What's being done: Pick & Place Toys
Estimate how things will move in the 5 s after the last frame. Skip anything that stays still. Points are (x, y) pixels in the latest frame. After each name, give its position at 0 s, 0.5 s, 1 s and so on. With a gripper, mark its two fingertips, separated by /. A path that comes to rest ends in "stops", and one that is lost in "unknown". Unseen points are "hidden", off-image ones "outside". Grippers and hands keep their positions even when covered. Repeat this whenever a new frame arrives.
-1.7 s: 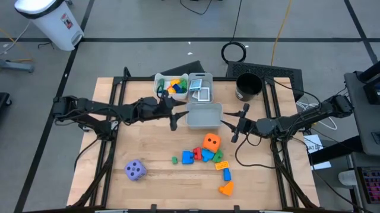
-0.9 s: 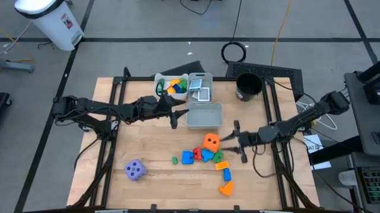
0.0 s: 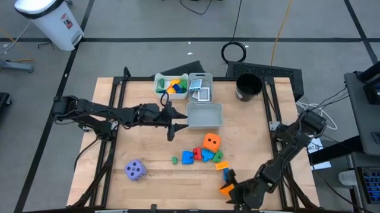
orange toy block: (227, 189) (225, 188) (222, 185) (218, 162) (213, 133) (208, 104) (202, 95) (187, 84) (166, 77) (161, 80) (165, 85)
robot's left gripper: (188, 117)/(189, 125) (188, 118)/(189, 126) (188, 118)/(189, 126) (191, 113)/(192, 120) (194, 107)/(197, 116) (204, 96)/(209, 108) (208, 95)/(210, 100) (189, 78)/(192, 81) (165, 79)/(169, 81) (157, 80)/(168, 83) (174, 89)/(180, 95)
robot's right gripper: (225, 202)/(220, 190) (228, 190)/(223, 180) (226, 186)/(224, 183) (218, 149)/(218, 145) (210, 120)/(211, 117) (209, 104)/(211, 101) (206, 100)/(208, 97) (206, 104)/(210, 98) (214, 104)/(218, 98) (214, 108)/(217, 102) (215, 123)/(217, 117)

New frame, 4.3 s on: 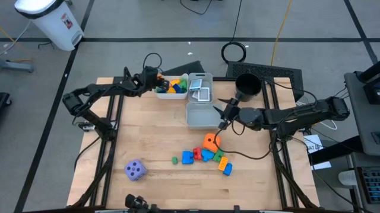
orange toy block: (159, 78) (164, 83) stops
small blue toy block: (227, 169) (227, 169) (227, 169) (227, 170) (227, 170) (223, 176) (222, 175) (219, 174) (218, 161) (217, 152) (217, 147)
robot's left gripper: (159, 78)/(165, 80) (165, 83)/(173, 87) (184, 101)/(188, 109) (186, 112)/(190, 121) (186, 112)/(190, 121) (185, 111)/(189, 120) (185, 111)/(189, 119) (185, 110)/(190, 118) (186, 109)/(192, 117) (201, 123)/(202, 132) (211, 128)/(212, 143)
robot's right gripper: (215, 105)/(218, 99) (214, 115)/(216, 109) (218, 148)/(217, 142) (228, 161)/(226, 154) (231, 170)/(228, 163) (225, 180)/(221, 171) (222, 179)/(219, 171) (219, 175)/(218, 172) (219, 167)/(218, 163) (216, 142)/(216, 138) (217, 144)/(216, 140)

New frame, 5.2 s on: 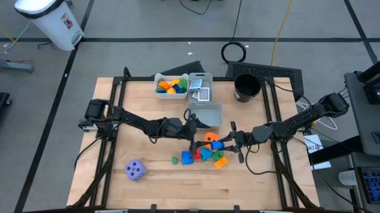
small blue toy block: (217, 145) (217, 143) (214, 141) (212, 138) (209, 124) (182, 88) (177, 88) stops
robot's left gripper: (211, 130)/(211, 145) (213, 134)/(211, 149) (212, 131)/(212, 145) (212, 134)/(211, 144) (208, 120)/(209, 125) (182, 87)/(185, 89) (170, 82)/(177, 85) (179, 93)/(188, 99) (184, 101)/(192, 109) stops
robot's right gripper: (217, 145)/(217, 142) (217, 143)/(216, 139) (214, 143)/(214, 139) (213, 143)/(212, 139) (215, 143)/(214, 135) (220, 146)/(219, 135) (220, 145)/(219, 135) (223, 159)/(220, 148) (221, 165)/(219, 155) (224, 168)/(221, 160) (223, 167)/(221, 163)

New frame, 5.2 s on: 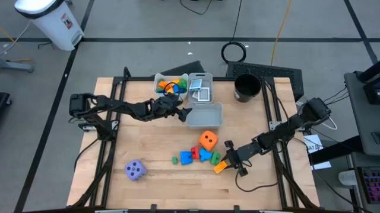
yellow toy brick: (220, 167) (215, 152) (213, 130) (213, 125) (213, 123) (209, 118) (192, 93) hidden (183, 89) stops
robot's left gripper: (183, 103)/(192, 109) (194, 114)/(199, 122) (200, 119)/(204, 130) (207, 118)/(213, 129) (212, 118)/(217, 129) (213, 121)/(214, 123) (191, 91)/(194, 93) (177, 85)/(182, 86) (186, 93)/(194, 100) (204, 139)/(199, 154) (204, 143)/(197, 158)
robot's right gripper: (223, 167)/(221, 163) (217, 152)/(216, 147) (215, 129)/(216, 125) (215, 123)/(216, 119) (215, 124)/(216, 120) (215, 125)/(217, 120) (215, 129)/(218, 122) (216, 129)/(219, 122) (216, 129)/(219, 122) (219, 133)/(221, 125) (219, 136)/(221, 128)

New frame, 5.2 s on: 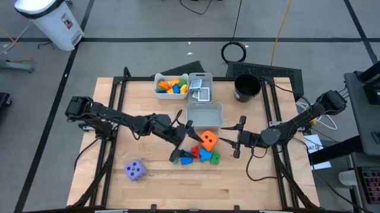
green toy block: (215, 158) (215, 158) (215, 158) (215, 158) (215, 158) (215, 158) (215, 158) (215, 159) (224, 168) (239, 183) (254, 198)
robot's left gripper: (204, 143)/(197, 158) (204, 143)/(197, 158) (201, 150)/(193, 163) (179, 177)/(161, 182) (180, 176)/(161, 181) (200, 148)/(189, 160) (203, 128)/(202, 141) stops
robot's right gripper: (219, 136)/(221, 129) (219, 136)/(220, 129) (218, 140)/(218, 133) (218, 140)/(218, 133) (218, 140)/(218, 133) (217, 140)/(218, 132) (219, 157)/(218, 145) (213, 165)/(213, 153) (211, 168)/(210, 157) (229, 190)/(220, 181) (261, 207)/(246, 201)

